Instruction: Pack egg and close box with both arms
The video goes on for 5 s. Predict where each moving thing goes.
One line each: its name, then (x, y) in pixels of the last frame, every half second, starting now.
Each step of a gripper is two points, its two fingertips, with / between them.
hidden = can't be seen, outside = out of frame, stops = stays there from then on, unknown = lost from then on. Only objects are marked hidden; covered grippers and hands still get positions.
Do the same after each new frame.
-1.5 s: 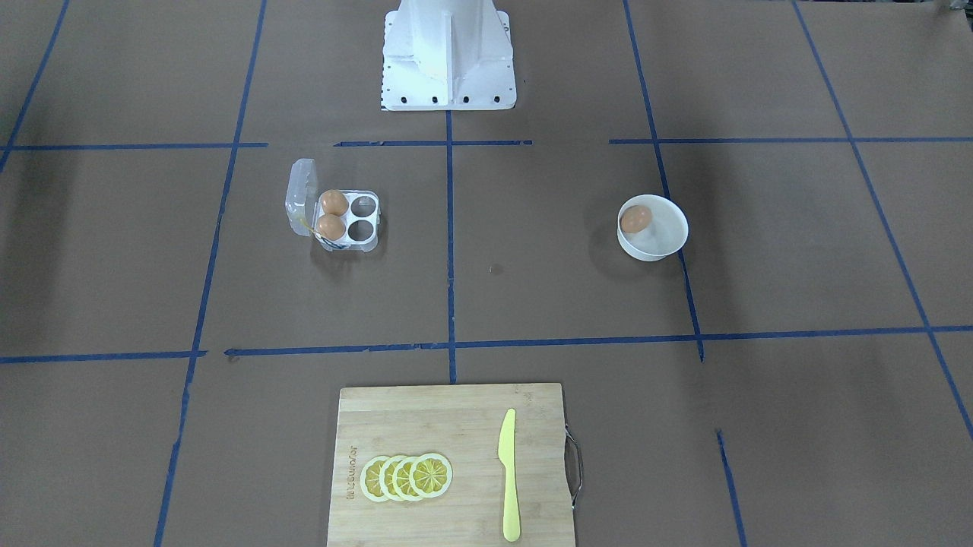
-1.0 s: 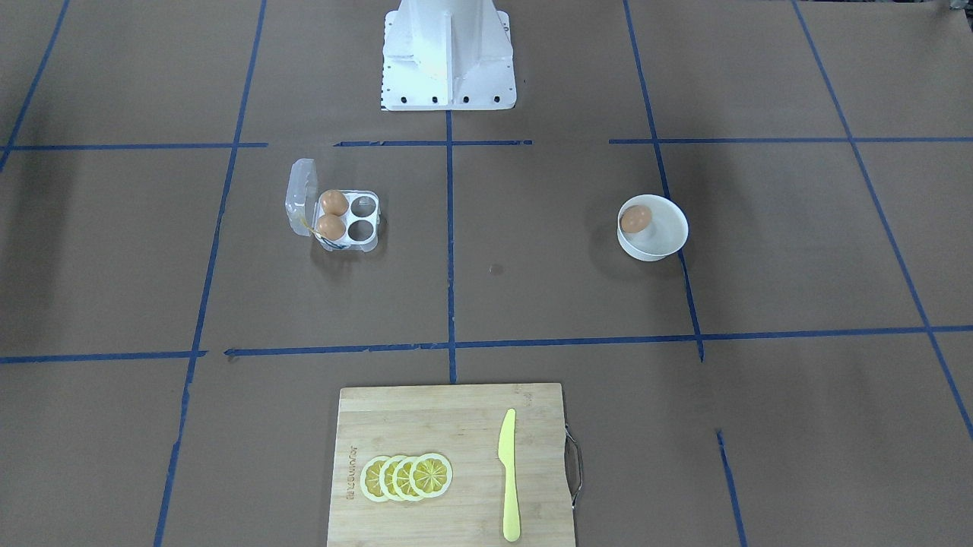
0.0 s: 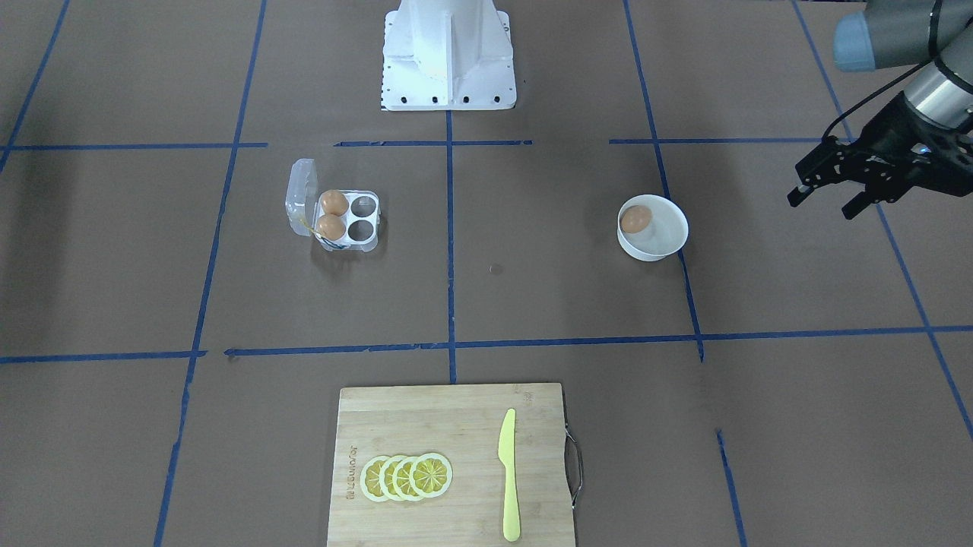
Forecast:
robot's left gripper: (846, 217)/(794, 205) (778, 222)/(727, 210) (740, 221)/(693, 208) (707, 224)/(668, 214) (689, 229)/(651, 219) (675, 233)/(638, 224) (671, 234)/(634, 224) (663, 229)/(626, 219) stops

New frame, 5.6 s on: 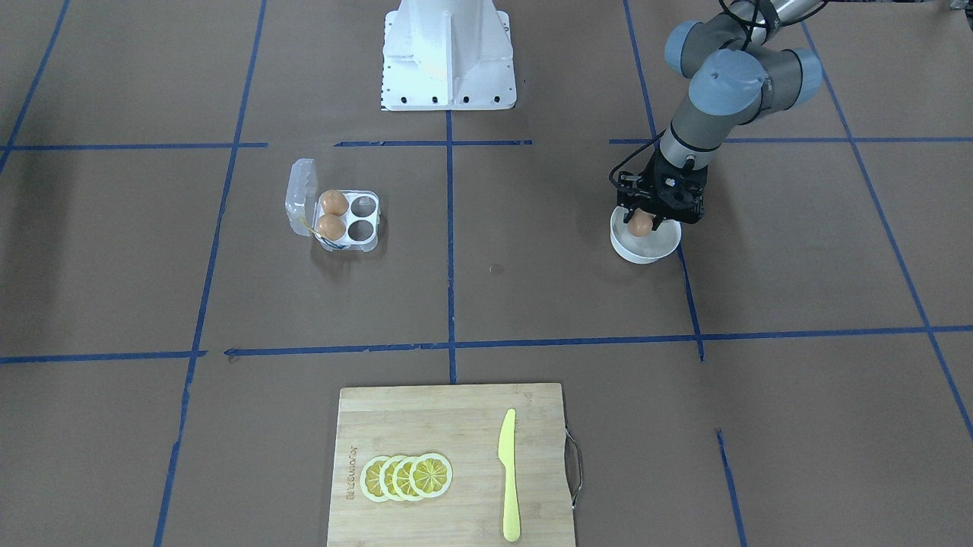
brown egg: (640, 223) (623, 219) (607, 215) (538, 216) (455, 218) (373, 220) (354, 222) (355, 220) (358, 212) stops
robot's left gripper: (652, 228)/(628, 221) (652, 220)/(627, 212) (634, 217)/(607, 209) (516, 229)/(489, 220) (421, 224)/(394, 214) (372, 225)/(344, 215) (369, 230)/(342, 220) (369, 229)/(340, 218) (379, 228)/(331, 209) (380, 226)/(325, 201) (429, 236)/(373, 214)

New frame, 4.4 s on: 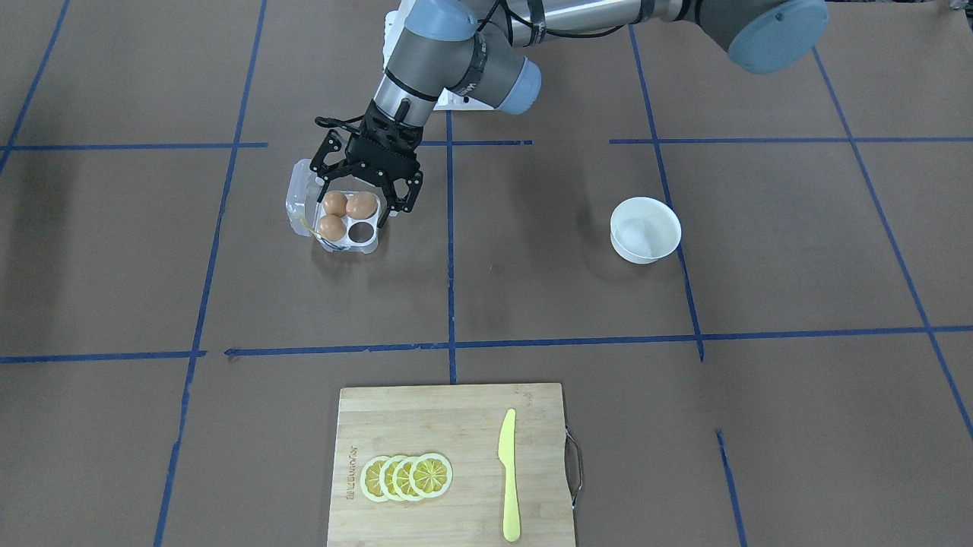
robot's left gripper: (378, 225)/(324, 201) (414, 235)/(358, 211) (500, 243)/(439, 224) (607, 259)/(540, 245) (727, 265)/(648, 248) (831, 279)/(741, 260) (850, 280)/(757, 262) (868, 278)/(779, 258) outside/(890, 258) outside/(956, 244) outside
robot's right gripper: outside outside (74, 233)/(13, 229) (186, 222)/(158, 222) (247, 207)/(237, 207) (282, 195)/(282, 195) (331, 192)/(331, 192) (370, 184)/(370, 184) (402, 173)/(394, 176) (365, 199)/(315, 212) (233, 244)/(163, 255)

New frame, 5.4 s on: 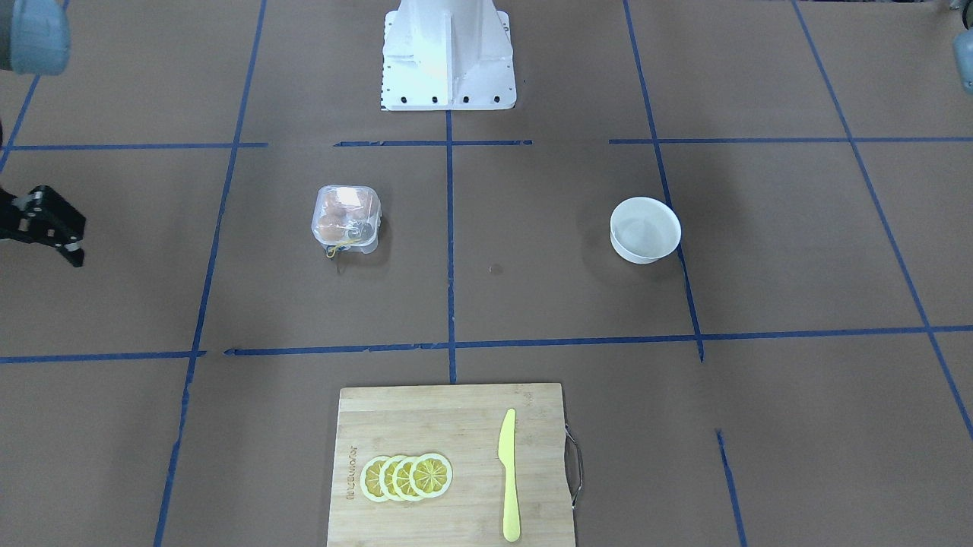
robot's right gripper: (81, 261)/outside outside outside outside outside outside outside outside outside stops

